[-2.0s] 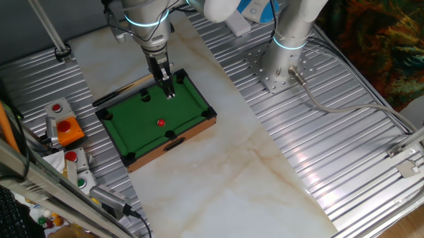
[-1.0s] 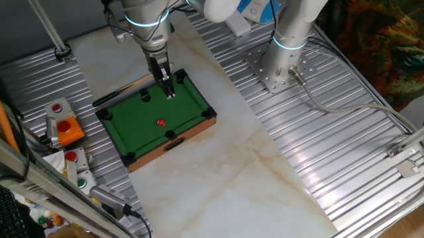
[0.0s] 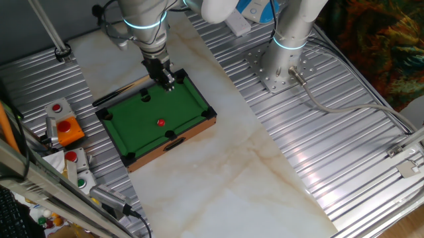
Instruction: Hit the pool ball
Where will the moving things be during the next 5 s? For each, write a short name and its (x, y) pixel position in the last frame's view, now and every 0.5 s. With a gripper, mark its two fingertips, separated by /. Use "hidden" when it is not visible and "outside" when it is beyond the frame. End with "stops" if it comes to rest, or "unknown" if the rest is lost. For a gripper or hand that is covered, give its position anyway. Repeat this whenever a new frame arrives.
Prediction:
gripper: (168, 92)/(158, 83) (164, 88)/(163, 88) (164, 88)/(164, 88) (163, 88)/(163, 88) (161, 88)/(161, 88) (145, 82)/(145, 82) (126, 76)/(126, 76) (117, 70)/(117, 70) stops

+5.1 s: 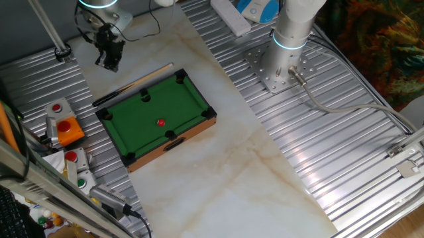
gripper: (115, 71)/(115, 71) (114, 71)/(114, 71) (113, 72)/(113, 72) (113, 72)/(113, 72) (113, 74)/(113, 74) (113, 74)/(113, 74) (113, 76)/(113, 76) (114, 80)/(114, 80) (117, 82)/(117, 82) (118, 85)/(118, 85) (119, 86)/(119, 86)

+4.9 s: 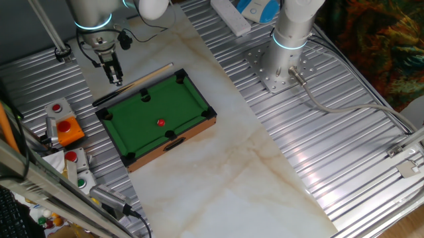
gripper: (119, 86)/(119, 86) (122, 88)/(122, 88) (122, 90)/(122, 90) (122, 90)/(122, 90) (121, 88)/(123, 92) stops

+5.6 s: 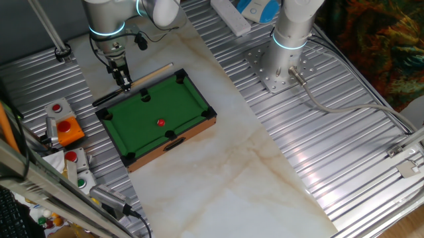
wooden pool cue with black handle: (132, 85) (132, 85) (132, 85) (132, 85) (131, 83) (130, 79) (128, 76) (127, 73) (126, 71) (123, 71) (121, 71)
gripper: (123, 89)/(126, 94) (123, 89)/(126, 94) (123, 89)/(126, 94) (124, 90)/(125, 92) (123, 87)/(124, 90) (121, 84)/(123, 86) (120, 78)/(121, 81) (119, 74)/(120, 77) (115, 74)/(115, 77) (112, 72)/(111, 76) (112, 69)/(111, 72)

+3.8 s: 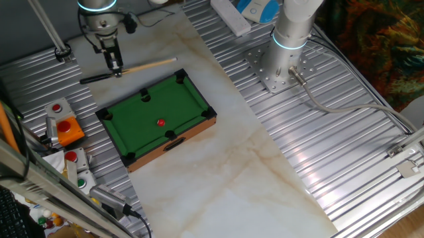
wooden pool cue with black handle: (127, 71) (124, 71) (122, 71) (121, 70) (120, 70) (120, 73) (120, 73) (125, 74) (129, 75) (130, 77) (131, 80)
gripper: (117, 74)/(118, 77) (112, 73)/(112, 76) (112, 71)/(111, 74) (112, 67)/(110, 70) (113, 64)/(110, 66) (113, 64)/(110, 66) (116, 64)/(112, 66) (119, 66)/(115, 68) (126, 67)/(122, 69) stops

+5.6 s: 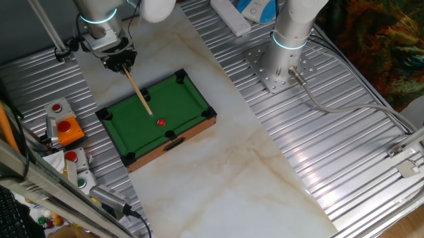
wooden pool cue with black handle: (132, 82) (135, 81) (135, 77) (135, 77) (136, 77) (136, 77) (136, 77) (138, 79) (143, 87) (149, 95) (150, 97)
gripper: (127, 72)/(124, 73) (130, 71)/(127, 73) (130, 68)/(127, 70) (131, 65)/(127, 67) (130, 64)/(127, 65) (130, 63)/(127, 65) (130, 64)/(127, 65) (131, 64)/(127, 65) (131, 67)/(127, 69) (142, 77)/(139, 79) (144, 79)/(140, 81)

